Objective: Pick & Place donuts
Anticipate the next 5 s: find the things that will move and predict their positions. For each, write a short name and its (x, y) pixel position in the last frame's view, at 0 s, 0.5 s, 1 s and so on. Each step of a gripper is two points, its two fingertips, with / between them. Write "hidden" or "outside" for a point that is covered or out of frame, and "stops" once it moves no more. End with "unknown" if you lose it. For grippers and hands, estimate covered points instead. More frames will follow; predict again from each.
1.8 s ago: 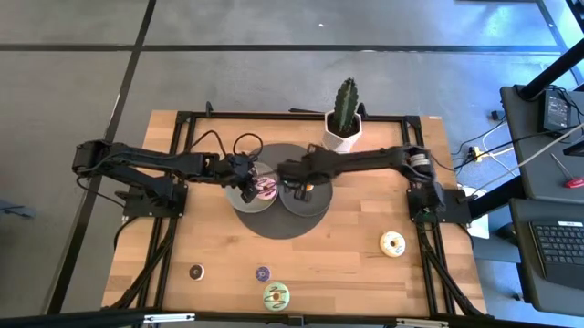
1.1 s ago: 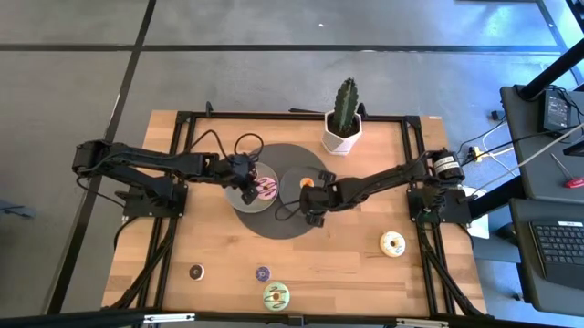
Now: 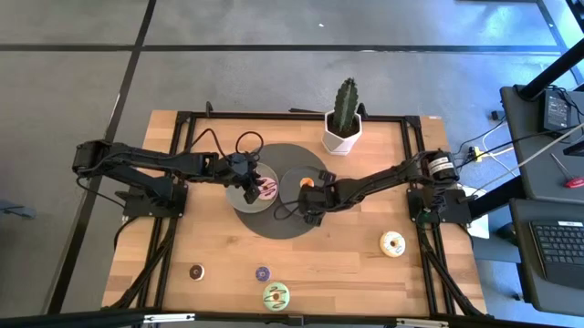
robot's left gripper: (261, 177)/(264, 182) (261, 177)/(264, 182) (261, 177)/(264, 183) (269, 223)/(266, 230) (263, 257)/(259, 264) (266, 256)/(263, 263) (267, 262)/(264, 269) (269, 270)/(265, 277) stops
robot's right gripper: (311, 197)/(311, 196) (311, 198)/(312, 195) (322, 208)/(325, 201) (325, 216)/(325, 209) (323, 205)/(324, 199) stops

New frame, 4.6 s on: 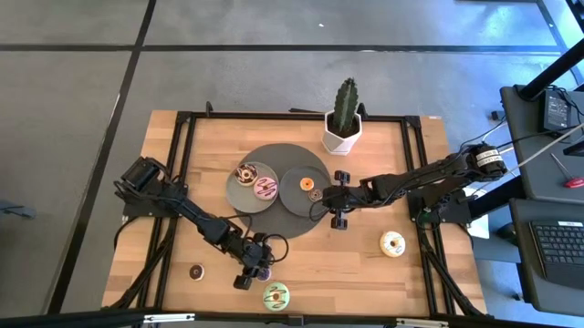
small purple donut: (264, 273) (264, 273) (274, 251) (285, 229) (293, 212) (299, 203) (303, 196) stops
robot's left gripper: (267, 270)/(265, 277) (268, 270)/(265, 277) (267, 271)/(266, 275) (272, 256)/(272, 257) (297, 198)/(297, 198) (304, 193)/(304, 193) (304, 192)/(305, 192) (303, 191)/(304, 192) (303, 191)/(304, 193) (300, 191)/(302, 195) (275, 203)/(276, 207)

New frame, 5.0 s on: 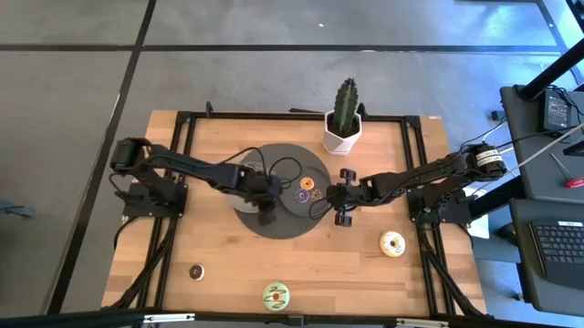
small dark chocolate donut: (196, 272) hidden hidden hidden hidden hidden hidden hidden hidden (261, 217) (297, 190)
robot's left gripper: (275, 203)/(276, 207) (222, 238)/(224, 243) (195, 258)/(197, 263) (199, 273)/(201, 278) (202, 269)/(203, 274) (202, 265)/(203, 271) (199, 268)/(201, 277) (194, 262)/(195, 270) (198, 265)/(198, 266) (261, 213)/(261, 214) (300, 186)/(300, 186)
robot's right gripper: (330, 202)/(331, 196) (330, 203)/(331, 198) (328, 203)/(329, 198) (327, 203)/(328, 198) (327, 203)/(329, 198) (326, 203)/(328, 197) (323, 201)/(325, 196) (320, 201)/(321, 195) (320, 201)/(321, 195) (311, 200)/(312, 194) (307, 198)/(308, 191)

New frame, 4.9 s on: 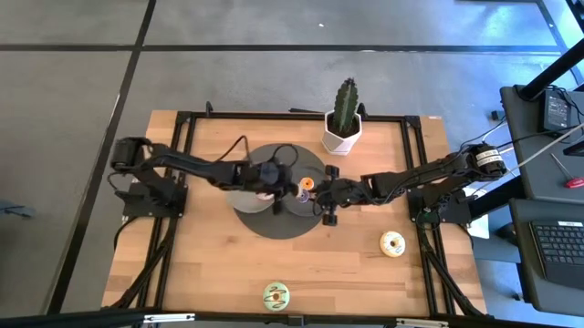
robot's left gripper: (297, 188)/(297, 189) (308, 190)/(308, 191) (308, 187)/(308, 188) (308, 187)/(308, 188) (309, 185)/(310, 188) (309, 184)/(310, 190) (307, 181)/(309, 187) (299, 190)/(299, 197) (295, 204)/(295, 211) (294, 212)/(294, 219) (294, 209)/(294, 217)
robot's right gripper: (309, 199)/(310, 193) (310, 197)/(311, 190) (310, 191)/(311, 185) (309, 191)/(310, 186) (311, 192)/(312, 187) (312, 192)/(313, 187) (312, 191)/(313, 185) (344, 218)/(345, 213) (384, 240)/(386, 234) (395, 241)/(396, 235) (394, 240)/(394, 240)

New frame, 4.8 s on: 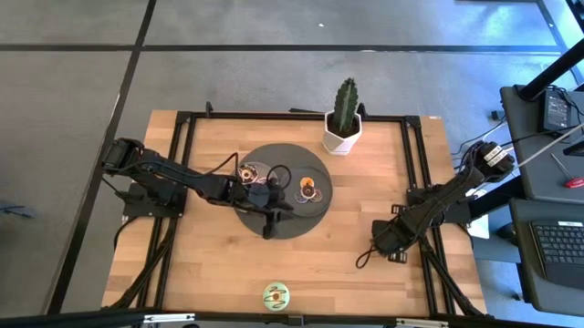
large white sprinkled donut: hidden hidden (311, 236) (291, 237) (283, 236) stops
robot's left gripper: (294, 210)/(294, 217) (291, 214)/(291, 221) (263, 210)/(263, 218) (256, 210)/(255, 219) (252, 209)/(253, 218) (252, 210)/(253, 218) (268, 224)/(268, 232) (283, 224)/(283, 231) (282, 225)/(283, 232) (284, 230)/(284, 231) (284, 225)/(284, 226)
robot's right gripper: (394, 241)/(395, 237) (389, 242)/(389, 242) (336, 228)/(336, 228) (289, 229)/(289, 229) (282, 228)/(281, 228) (288, 230)/(286, 223) (311, 219)/(311, 211) (325, 206)/(327, 199) stops

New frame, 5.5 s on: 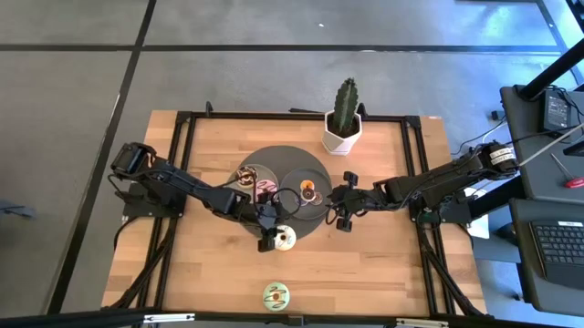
large white sprinkled donut: (284, 238) (284, 238) (284, 237) (280, 234) (263, 220) (243, 198) stops
robot's left gripper: (284, 223)/(284, 231) (284, 221)/(285, 234) (282, 223)/(283, 235) (282, 226)/(283, 232) (257, 208)/(258, 210) (241, 193)/(242, 195) (239, 191)/(241, 194) (238, 187)/(243, 195) (271, 231)/(270, 241) (282, 273)/(280, 284) (278, 283)/(276, 294)

